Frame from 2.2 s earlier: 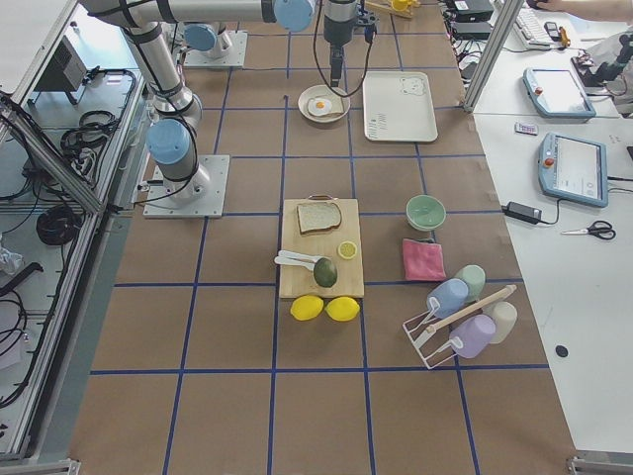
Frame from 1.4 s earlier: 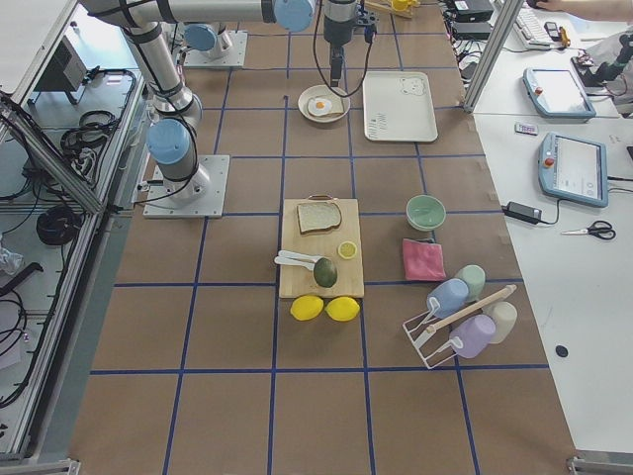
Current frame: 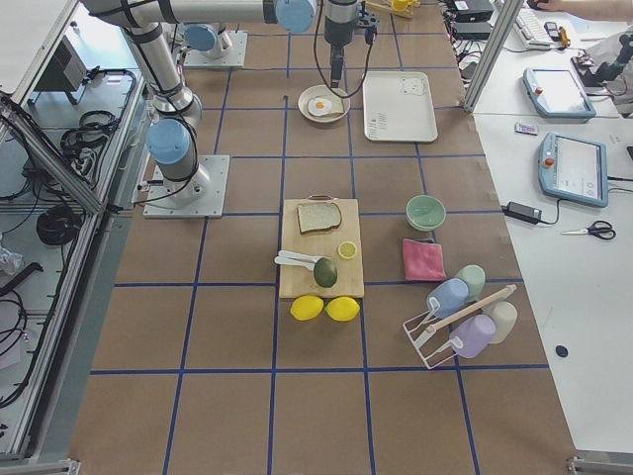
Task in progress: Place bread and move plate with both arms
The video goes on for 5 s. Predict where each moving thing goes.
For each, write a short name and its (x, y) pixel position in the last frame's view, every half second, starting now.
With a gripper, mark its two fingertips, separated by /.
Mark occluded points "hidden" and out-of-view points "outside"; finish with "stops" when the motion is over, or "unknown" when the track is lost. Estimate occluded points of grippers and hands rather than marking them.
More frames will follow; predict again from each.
robot's right gripper: (335, 67)/(334, 87) (336, 68)/(335, 88) (339, 78)/(338, 98) (350, 117)/(346, 137) (344, 153)/(339, 169) (340, 183)/(334, 197) (338, 193)/(332, 206) (336, 197)/(330, 209) (335, 199)/(330, 209) (334, 201)/(330, 209) (333, 204)/(333, 204)

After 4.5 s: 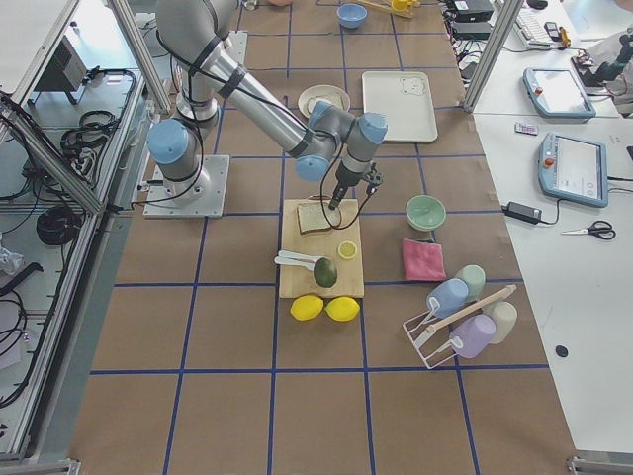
top bread slice: (319, 217) (320, 212) (320, 208) (322, 187) (327, 148) (325, 116) (321, 89) (322, 93) (322, 96) (324, 100) (325, 102)
robot's right gripper: (334, 201)/(330, 209) (333, 204)/(333, 204) (332, 198)/(332, 199) (335, 174)/(335, 174) (340, 131)/(340, 131) (337, 88)/(337, 88) (333, 77)/(333, 77) (330, 83)/(330, 83) (334, 86)/(333, 86) (340, 87)/(340, 87) (340, 83)/(334, 87)

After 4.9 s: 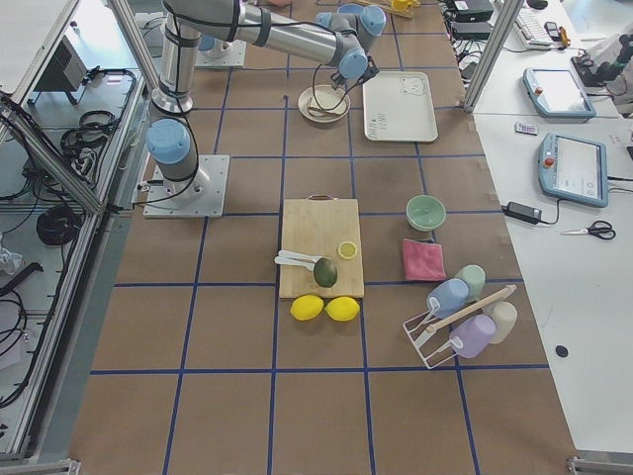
robot's left gripper: outside outside outside outside outside/(328, 0) (330, 27)/(333, 40) (330, 58)/(332, 72) (327, 67)/(329, 80) (317, 74)/(319, 87) (315, 79)/(316, 90) (315, 87)/(315, 88)
robot's right gripper: (340, 83)/(335, 87) (351, 83)/(340, 93) (350, 82)/(341, 100) (344, 82)/(345, 100) stops

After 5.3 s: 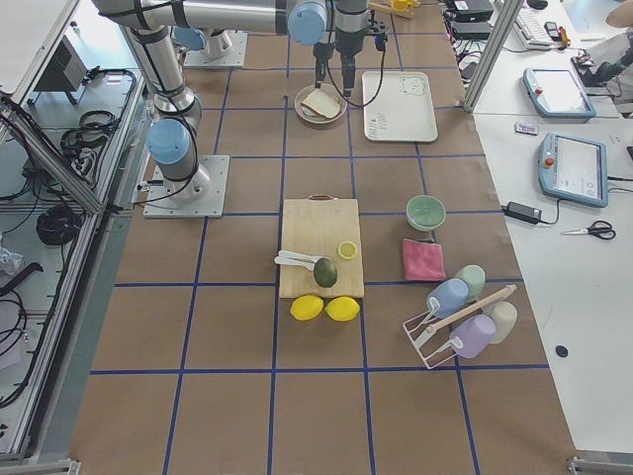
top bread slice: (320, 103) (340, 99) (360, 95) (379, 91) (387, 94) (394, 97) stops
round cream plate: (320, 104) (339, 99) (358, 94) (377, 89) (385, 94) (392, 98) stops
bread slice with fried egg: (320, 107) (340, 103) (359, 99) (378, 94) (386, 97) (392, 101) stops
robot's left gripper: (317, 85)/(317, 86) (325, 81)/(325, 81) (342, 75)/(343, 76) (368, 74)/(368, 74) (385, 77)/(386, 78) (384, 82)/(384, 83) (382, 81)/(385, 83) (372, 58)/(381, 64) (351, 17)/(359, 26) outside outside

